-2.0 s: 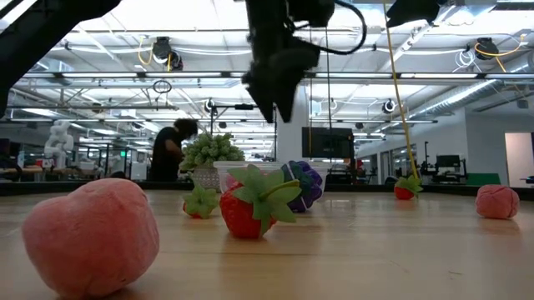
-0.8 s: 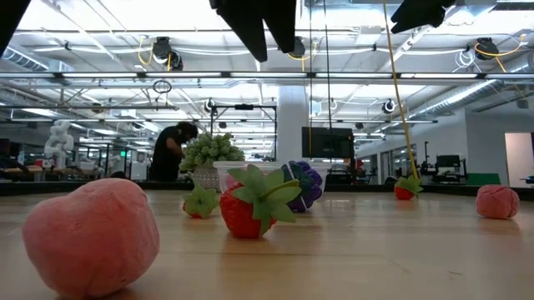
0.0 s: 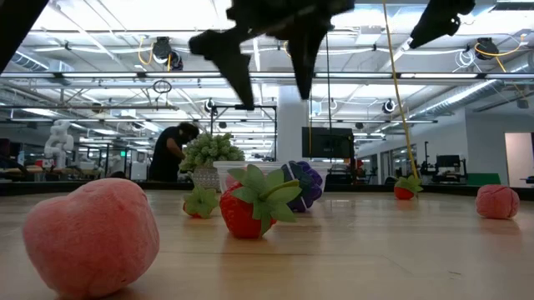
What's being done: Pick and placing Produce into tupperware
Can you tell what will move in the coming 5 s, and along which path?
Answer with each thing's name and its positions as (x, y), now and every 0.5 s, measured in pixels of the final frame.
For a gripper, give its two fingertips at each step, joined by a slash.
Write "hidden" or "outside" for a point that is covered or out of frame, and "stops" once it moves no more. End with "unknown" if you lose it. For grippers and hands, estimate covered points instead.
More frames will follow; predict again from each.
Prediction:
purple toy grapes: (299, 186) (299, 186) (299, 186) (299, 186) (287, 185) (289, 185) (290, 185) (288, 185) (285, 184) (287, 156) (291, 120)
robot's left gripper: (253, 111)/(304, 101) (282, 167)/(341, 151) (273, 172)/(331, 159) (262, 176)/(319, 167) (271, 206)/(331, 198) (265, 208)/(326, 201) (260, 210)/(322, 203) (261, 210)/(318, 204) (270, 209)/(312, 205) (277, 203)/(323, 195) (275, 201)/(321, 193)

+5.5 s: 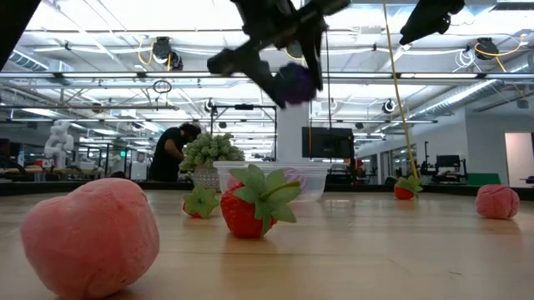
purple toy grapes: (295, 84) (278, 92) (262, 127) (268, 142) (271, 149) (271, 150) (271, 160) (270, 181) stops
robot's left gripper: (286, 107)/(321, 90) (272, 109)/(297, 99) (255, 138)/(279, 136) (265, 160)/(290, 159) (265, 162)/(290, 162) (266, 161)/(291, 161) (265, 161)/(292, 161) (260, 162)/(298, 162) (247, 106)/(284, 95) (207, 65)/(239, 32) (246, 72)/(273, 43)

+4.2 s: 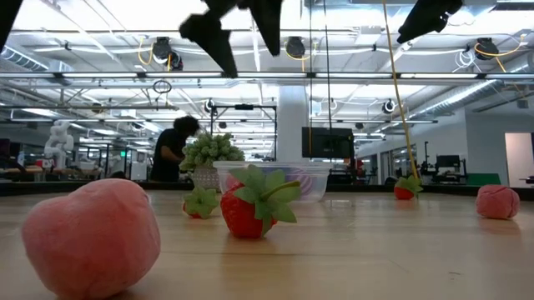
robot's left gripper: (237, 78)/(276, 58) (236, 57)/(265, 19) (237, 99)/(269, 82) (173, 127)/(213, 132) (170, 180)/(237, 181) (169, 205)/(236, 209) (173, 204)/(240, 208) (183, 205)/(228, 207) (186, 207)/(219, 208) (190, 207)/(216, 208) (193, 207)/(214, 208)

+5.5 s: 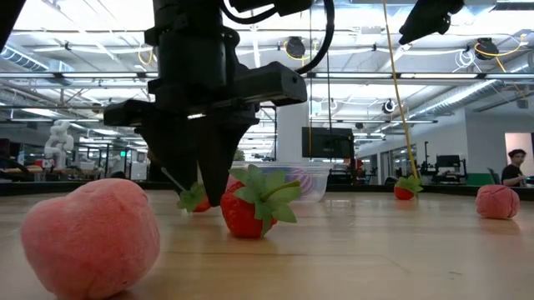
small toy strawberry: (195, 197) (223, 136) (237, 138) (245, 146) (242, 159) (243, 165) (242, 188) stops
robot's left gripper: (195, 203)/(216, 203) (224, 145)/(242, 141) (247, 119)/(261, 115) (245, 152)/(258, 150) (242, 162)/(256, 161) (242, 163)/(256, 162) (238, 164)/(260, 162) (239, 164)/(259, 162) (239, 164)/(259, 163) (241, 144)/(259, 142) (241, 72)/(263, 55)

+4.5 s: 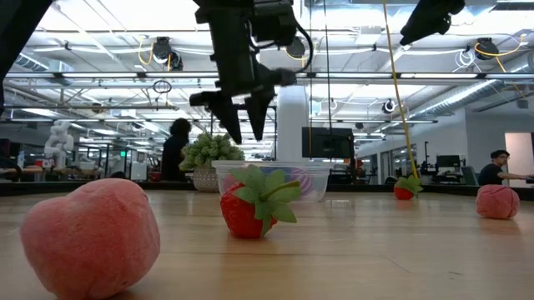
robot's left gripper: (241, 144)/(259, 142) (241, 72)/(263, 55) (206, 24)/outside (201, 119)/(241, 82) (231, 150)/(264, 126) (235, 157)/(272, 137) (224, 156)/(207, 152) (248, 147)/(225, 150) (240, 198)/(209, 212) (259, 223)/(232, 244) (267, 225)/(249, 243)
robot's right gripper: (402, 34)/(401, 44) (407, 37)/(406, 47) (414, 29)/(411, 43) (422, 28)/(418, 44) (422, 28)/(418, 44) (422, 28)/(418, 44) (422, 28)/(418, 44) (422, 29)/(418, 44) (420, 29)/(416, 44) (413, 33)/(409, 48) (411, 33)/(408, 48)

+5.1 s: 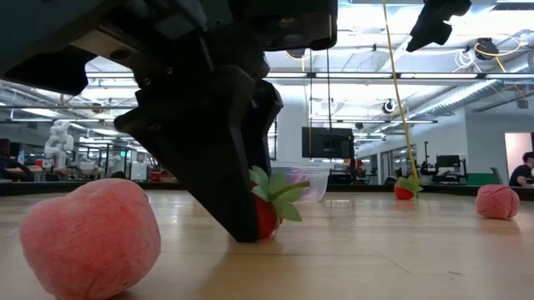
purple toy grapes: (270, 181) (270, 181) (270, 181) (270, 181) (270, 181) (277, 181) stops
large toy strawberry: (264, 204) (244, 200) (219, 115) (231, 116) (252, 139) (269, 158) (273, 165) (274, 166) (271, 170) (266, 177) (266, 178)
robot's left gripper: (267, 226)/(252, 241) (250, 214)/(238, 225) (219, 128)/(214, 125) (239, 112)/(239, 111) (266, 124)/(270, 123) (262, 167)/(267, 169) (273, 166)/(279, 167) (274, 167)/(280, 167) (267, 169)/(274, 168) (264, 168)/(275, 169) (256, 131)/(269, 125)

